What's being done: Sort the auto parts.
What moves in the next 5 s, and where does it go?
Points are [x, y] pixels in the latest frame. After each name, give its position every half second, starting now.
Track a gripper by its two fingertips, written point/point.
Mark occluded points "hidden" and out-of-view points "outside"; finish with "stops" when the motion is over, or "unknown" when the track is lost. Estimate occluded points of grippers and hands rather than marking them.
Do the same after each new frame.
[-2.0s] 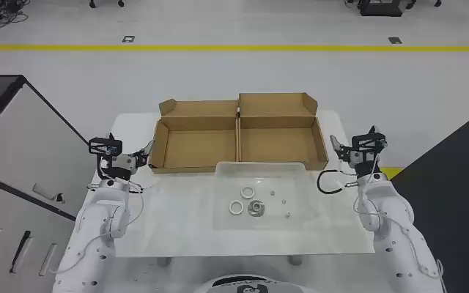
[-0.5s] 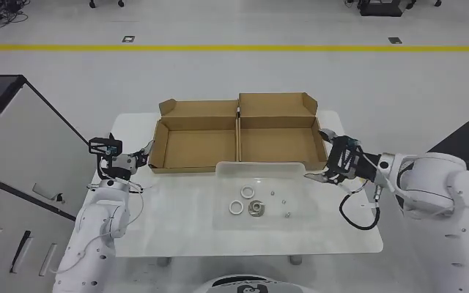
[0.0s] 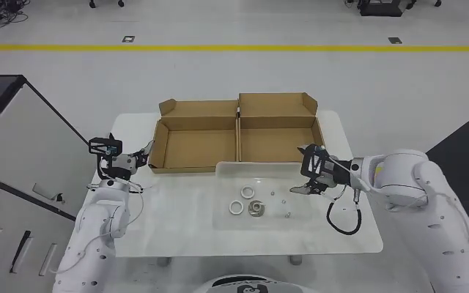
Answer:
small silver bolt: [287, 215] [287, 215] [287, 215] [287, 215] [287, 215] [287, 215] [287, 215] [287, 215] [287, 215] [287, 215] [288, 203]
robot's right gripper: [291, 193]/[302, 147] [291, 193]/[302, 146] [283, 201]/[289, 156] [289, 213]/[288, 170] [293, 215]/[288, 179] [289, 208]/[287, 192] [291, 213]/[290, 197] [291, 216]/[290, 200] [291, 218]/[290, 204] [289, 218]/[289, 206] [286, 208]/[286, 207]

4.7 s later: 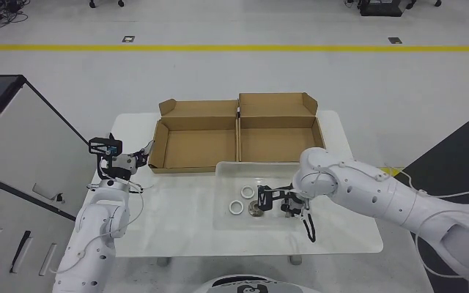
small silver bolt: [287, 215] [288, 195] [286, 180] [282, 168] [256, 149] [262, 141] [275, 140] [314, 157] [371, 180] [348, 168] [325, 155]
robot's right gripper: [289, 212]/[289, 211] [287, 196]/[287, 196] [295, 175]/[295, 174] [288, 167]/[288, 166] [260, 146]/[260, 146] [248, 130]/[248, 130] [277, 137]/[276, 137] [290, 146]/[289, 146] [363, 179]/[361, 179] [350, 165]/[348, 165] [314, 152]/[313, 152]

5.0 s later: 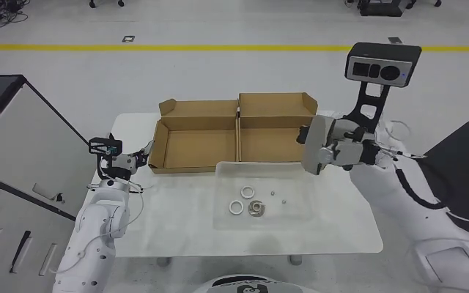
small silver bolt: [325, 155] [355, 155] [370, 156] [321, 159] [362, 159] [379, 160] [369, 153] [340, 135] [306, 119] [295, 116] [296, 122]
robot's right gripper: [314, 152]/[313, 152] [396, 151]/[395, 150] [341, 154]/[339, 153] [313, 156]/[312, 155] [362, 157]/[361, 157] [362, 157]/[361, 157] [362, 156]/[360, 156] [334, 131]/[333, 131] [309, 121]/[309, 121] [295, 110]/[296, 110] [301, 125]/[301, 125]

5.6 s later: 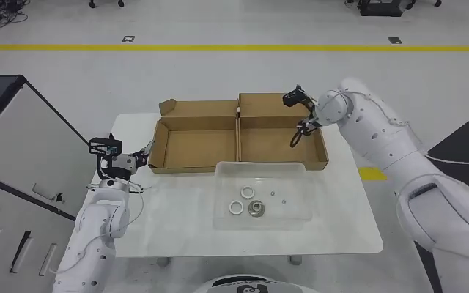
small silver bolt: [299, 130] [299, 137] [298, 145] [299, 146] [299, 146] hidden [299, 146] stops
robot's right gripper: [302, 132]/[302, 131] [302, 142]/[302, 142] [303, 146]/[303, 146] [295, 151]/[307, 146] [283, 138]/[313, 125] [277, 147]/[302, 124] [280, 194]/[299, 159] [281, 201]/[300, 165] [283, 212]/[296, 171] [283, 205]/[290, 187] [283, 206]/[289, 190]

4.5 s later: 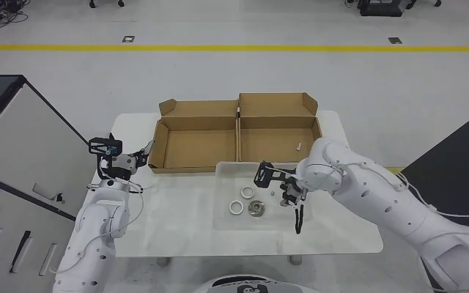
small silver socket screw: [284, 201] [284, 201] [284, 201] [283, 201] [281, 195] [283, 188] [284, 185] [282, 160] [295, 142] [328, 145] [335, 148]
robot's right gripper: [283, 205]/[290, 187] [283, 206]/[289, 190] [282, 205]/[289, 190] [285, 202]/[288, 196] [283, 194]/[283, 194] [286, 182]/[286, 182] [289, 184]/[289, 183] [284, 159]/[284, 159] [292, 144]/[292, 144] [321, 146]/[320, 146] [328, 149]/[327, 149]

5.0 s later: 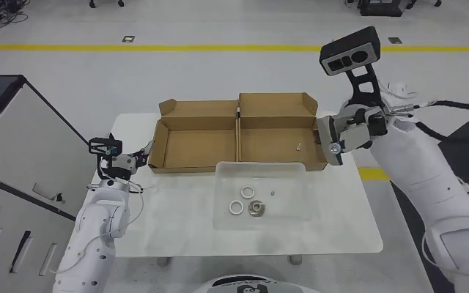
small silver socket screw: [335, 148] [397, 142] [342, 145] [391, 128] [359, 135] [367, 132] [381, 125] [351, 117] [321, 109] [303, 118] [289, 130]
robot's right gripper: [328, 149]/[327, 149] [401, 146]/[400, 146] [326, 146]/[324, 147] [381, 134]/[379, 134] [347, 138]/[346, 138] [372, 131]/[371, 131] [375, 131]/[373, 132] [335, 112]/[334, 112] [319, 110]/[319, 111] [300, 117]/[300, 117] [289, 133]/[289, 133]

